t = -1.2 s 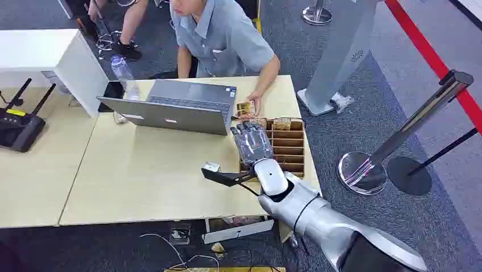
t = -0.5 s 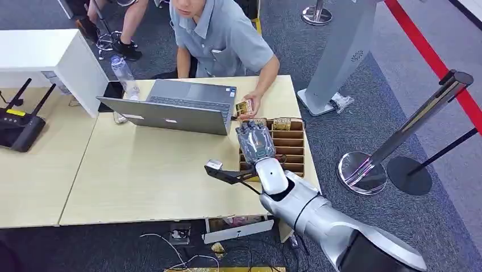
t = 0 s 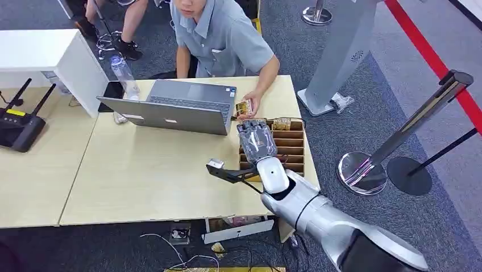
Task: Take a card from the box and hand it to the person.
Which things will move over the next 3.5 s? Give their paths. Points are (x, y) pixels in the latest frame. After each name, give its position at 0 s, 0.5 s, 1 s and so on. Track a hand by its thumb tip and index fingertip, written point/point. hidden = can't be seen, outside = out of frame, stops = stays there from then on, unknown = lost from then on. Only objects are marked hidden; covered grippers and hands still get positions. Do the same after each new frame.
yellow printed card: (244, 108) (243, 107) (243, 107) (243, 107) (243, 108) (246, 106) (250, 104) (253, 102)
robot hand: (247, 135)/(240, 125) (249, 134)/(242, 125) (251, 134)/(246, 128) (251, 134)/(247, 130) (252, 133)/(247, 129) (254, 123)/(250, 116) (258, 111)/(255, 100) (261, 101)/(258, 88)
human hand: (253, 112)/(239, 118) (252, 111)/(238, 117) (252, 111)/(238, 117) (252, 111)/(238, 117) (253, 112)/(238, 117) (252, 106)/(242, 115) (251, 99)/(246, 112) (250, 93)/(250, 110)

